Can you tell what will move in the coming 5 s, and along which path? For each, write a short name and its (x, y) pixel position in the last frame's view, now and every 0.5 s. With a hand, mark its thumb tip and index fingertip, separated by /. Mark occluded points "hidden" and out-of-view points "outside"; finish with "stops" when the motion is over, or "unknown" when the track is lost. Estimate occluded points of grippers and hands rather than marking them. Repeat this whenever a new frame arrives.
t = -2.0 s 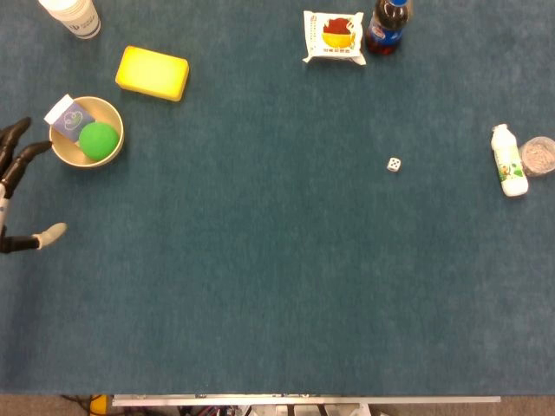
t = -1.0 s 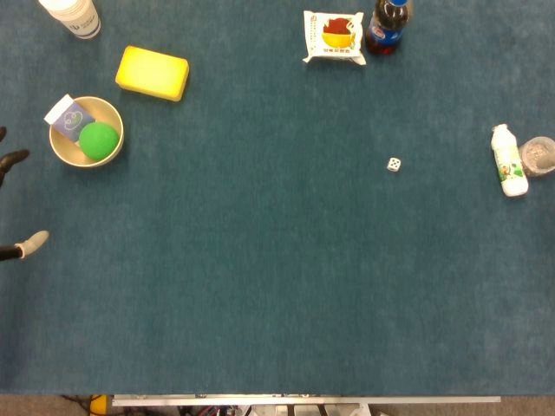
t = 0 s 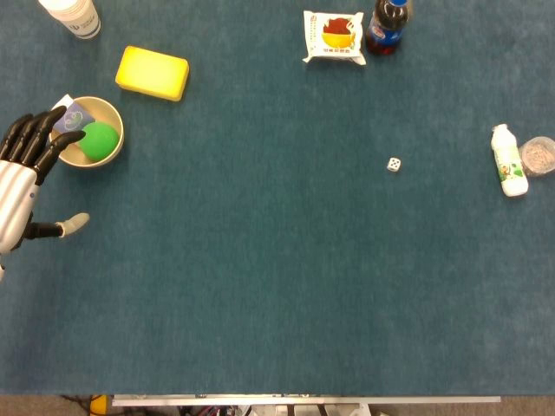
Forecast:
left robot hand: (88, 217)/(84, 133) (74, 222)/(67, 139) (69, 225)/(59, 142) (65, 227)/(54, 144) (63, 227)/(51, 146) (62, 228)/(50, 146) (60, 228)/(46, 146) (58, 228)/(44, 146) stops
right robot hand: outside outside (548, 181)/(527, 161) (513, 165)/(485, 152) (481, 154)/(460, 144) (446, 157)/(427, 149) (427, 159)/(406, 146) (409, 165)/(387, 150) (400, 172)/(378, 158) (403, 174)/(381, 161) (408, 176)/(386, 162)

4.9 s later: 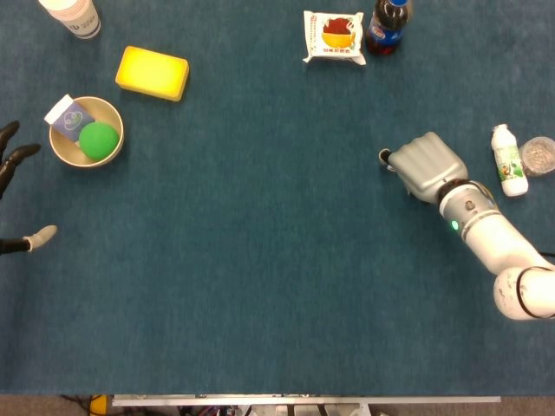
small white die: (394, 165) (397, 166) (403, 167) (410, 169) (411, 169) (411, 169) (411, 169) (411, 166) (412, 161) (412, 157) (412, 156)
right robot hand: (407, 176)/(384, 162) (413, 177)/(391, 163) (420, 178)/(399, 163) (428, 179)/(407, 164) (429, 182)/(409, 169) (431, 184)/(411, 173) (428, 185)/(410, 176) (429, 180)/(411, 172) (431, 175)/(412, 165) (433, 170)/(413, 159) (481, 167)/(449, 141)

